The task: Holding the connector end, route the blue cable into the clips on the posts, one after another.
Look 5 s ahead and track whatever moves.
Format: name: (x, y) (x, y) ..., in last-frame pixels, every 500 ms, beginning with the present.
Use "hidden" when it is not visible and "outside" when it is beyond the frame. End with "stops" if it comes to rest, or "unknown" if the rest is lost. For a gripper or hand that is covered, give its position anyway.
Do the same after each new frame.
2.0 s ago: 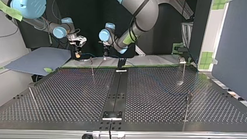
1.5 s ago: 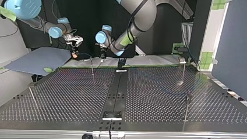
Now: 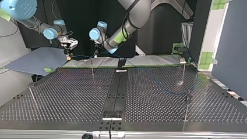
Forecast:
blue cable: (147, 74) (148, 73) (148, 73) (147, 74) (147, 73) (147, 74) (146, 75) (146, 75) (146, 76) (145, 77) (144, 79)
robot's left gripper: (96, 57) (94, 55) (95, 58) (96, 60) (96, 59) (97, 61) (97, 63) (98, 63) (98, 68) (101, 69) (102, 73)
robot's right gripper: (70, 57) (71, 56) (70, 57) (70, 58) (69, 59) (69, 59) (70, 59) (69, 61) (69, 64) (67, 67) (67, 69)

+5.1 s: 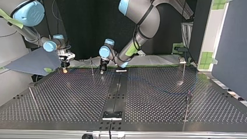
blue cable: (144, 79) (143, 79) (144, 77) (145, 76) (146, 75) (146, 73) stops
robot's left gripper: (102, 73) (101, 71) (101, 66) (96, 64) (95, 61) (102, 54) (96, 51) (97, 54) (97, 54) (97, 54) (99, 55)

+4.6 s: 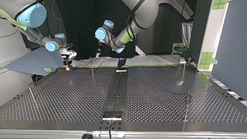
blue cable: (146, 72) (146, 72) (146, 72) (146, 72) (146, 72) (146, 72) (146, 72) (145, 73) (144, 73) (140, 75) (139, 76)
robot's left gripper: (98, 55) (98, 55) (91, 51) (95, 52) (104, 52) (108, 50) (112, 46) (118, 42) (124, 35) (127, 30) (127, 29)
robot's right gripper: (70, 67) (70, 67) (69, 67) (69, 67) (70, 67) (70, 67) (69, 65) (65, 65) (64, 66) (60, 74) (57, 78)

